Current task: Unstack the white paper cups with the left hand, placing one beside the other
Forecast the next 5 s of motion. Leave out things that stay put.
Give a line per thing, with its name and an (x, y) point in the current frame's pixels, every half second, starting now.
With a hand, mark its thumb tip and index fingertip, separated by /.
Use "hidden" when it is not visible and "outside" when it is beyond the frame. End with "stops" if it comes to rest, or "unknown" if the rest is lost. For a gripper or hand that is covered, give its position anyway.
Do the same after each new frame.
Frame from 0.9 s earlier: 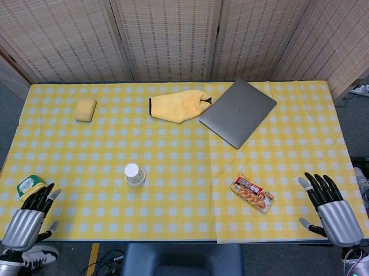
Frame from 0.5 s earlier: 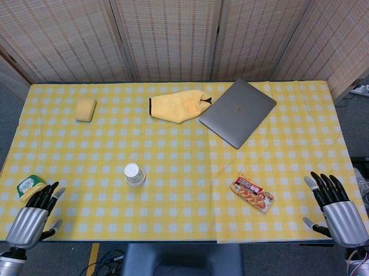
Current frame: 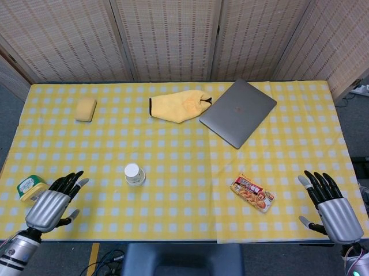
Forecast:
white paper cup: (134, 174) (134, 174) (134, 174) (134, 174) (134, 174) (134, 174) (135, 175) (134, 174) (129, 169) (114, 169) (108, 174)
left hand: (78, 210)/(88, 179) (103, 194)/(118, 166) (117, 185)/(131, 159) (122, 183)/(135, 158) (125, 181)/(138, 159) (129, 180)/(140, 162) (129, 180)/(139, 163) (128, 179)/(138, 162) (122, 176)/(131, 159) (107, 175)/(115, 157) (102, 180)/(110, 162)
right hand: (300, 217)/(299, 177) (302, 214)/(303, 172) (303, 212)/(305, 170) (305, 212)/(307, 170) (306, 212)/(308, 170) (306, 212)/(308, 170) (307, 212)/(309, 170) (307, 213)/(309, 171) (307, 214)/(310, 172) (305, 215)/(307, 173) (304, 216)/(305, 174)

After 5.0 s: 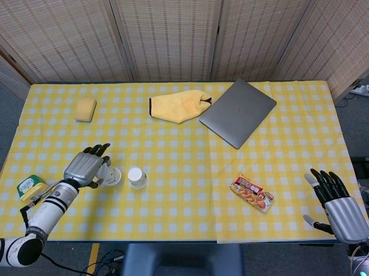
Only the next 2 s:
left hand: (102, 180)/(110, 162) (101, 181)/(108, 164) (102, 182)/(109, 164) (101, 186)/(111, 154) (58, 201)/(56, 164)

